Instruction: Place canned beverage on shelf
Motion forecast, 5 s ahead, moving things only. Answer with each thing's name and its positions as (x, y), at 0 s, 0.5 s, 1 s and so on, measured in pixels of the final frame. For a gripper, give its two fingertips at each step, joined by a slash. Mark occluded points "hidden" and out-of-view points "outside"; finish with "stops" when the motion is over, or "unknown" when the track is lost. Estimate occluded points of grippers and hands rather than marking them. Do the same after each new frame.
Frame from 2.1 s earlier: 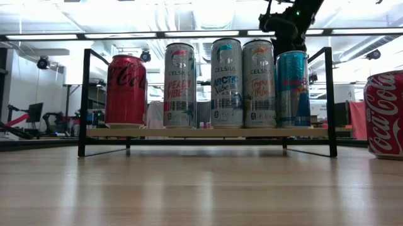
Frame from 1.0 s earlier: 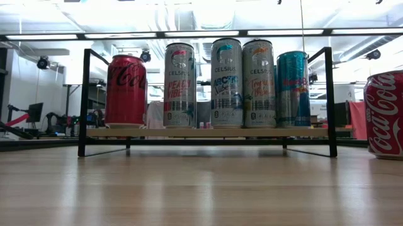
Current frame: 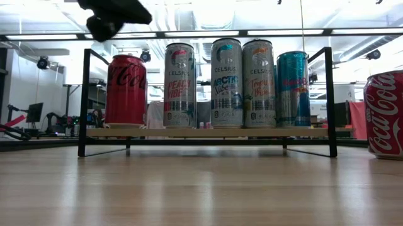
robot's left gripper: (153, 20)/(153, 20) (153, 25)/(153, 25) (130, 58)/(130, 58) (136, 54)/(136, 54) (128, 54)/(128, 54) (122, 56)/(122, 56) (130, 46)/(130, 46) (158, 29)/(158, 29) (162, 44)/(162, 44) (167, 61)/(167, 61) (175, 70)/(175, 70)

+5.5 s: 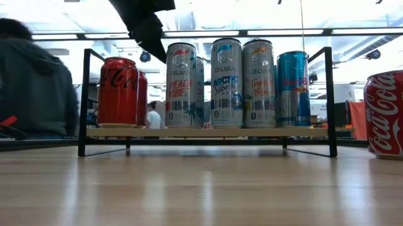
Celsius Peach Vibe can: (181, 85) (181, 85) (181, 85) (181, 85) (181, 85) (182, 85) (184, 85) (187, 85) (192, 85) stops
robot's left gripper: (166, 60)/(166, 60) (165, 64)/(165, 64) (173, 64)/(173, 64) (172, 62)/(172, 62) (165, 68)/(165, 68) (177, 74)/(177, 74) (173, 70)/(173, 70) (166, 54)/(166, 54) (170, 54)/(170, 54) (176, 58)/(176, 58) (176, 59)/(176, 59)

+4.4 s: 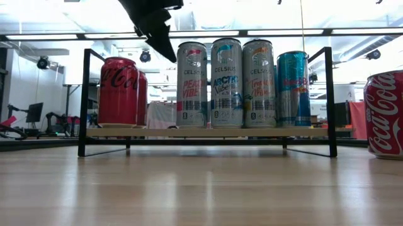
robot's left gripper: (173, 59)/(173, 59) (179, 59)/(179, 59) (172, 65)/(172, 65) (180, 65)/(180, 65) (177, 72)/(177, 72) (183, 77)/(183, 77) (180, 62)/(180, 62) (181, 23)/(181, 23) (156, 2)/(156, 2) outside outside

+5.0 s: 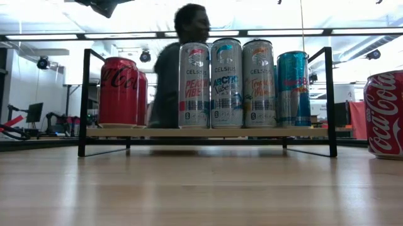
red Coca-Cola can with white lettering: (390, 115) (390, 115) (390, 115) (390, 115) (390, 115) (390, 115) (390, 115) (390, 115) (389, 111) (384, 101) (370, 73)
robot's right gripper: outside outside (401, 27)/(401, 27) (401, 26)/(402, 27) (390, 24)/outside (393, 30)/outside (393, 40)/outside (380, 60)/outside (389, 87)/outside (396, 109)/outside (373, 54)/(388, 65)

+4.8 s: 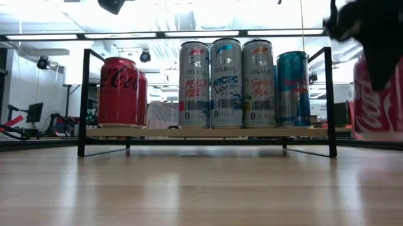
red Coca-Cola can with white lettering: (382, 95) (352, 41) (343, 67) (307, 56) (271, 45) (238, 34) (223, 24) (214, 17) (201, 16) (157, 12) (112, 0)
robot's left gripper: outside outside outside outside outside (196, 3)/outside (202, 17)/(227, 1) (204, 24)/(232, 15) (202, 27)/(227, 22) (158, 18)/(177, 18) outside
robot's right gripper: (389, 86)/outside (352, 24)/(362, 49) (347, 50)/(352, 69) (308, 38)/(309, 59) (272, 26)/(284, 48) (240, 17)/(256, 42) (225, 6)/(243, 34) outside/(228, 23) outside/(226, 21) outside outside

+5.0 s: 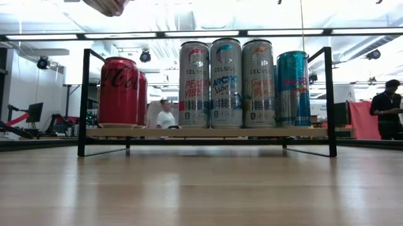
red Coca-Cola can with white lettering: (112, 0) hidden hidden (134, 0) (139, 30) (146, 64) (153, 75) (156, 66) (156, 44) (152, 24) (148, 7)
robot's left gripper: outside outside outside outside (137, 23)/(153, 10) (143, 71)/(165, 66) (146, 78)/(169, 75) (147, 79)/(170, 76) (154, 45)/(180, 43) (148, 22)/(172, 18) (142, 10)/(166, 2)

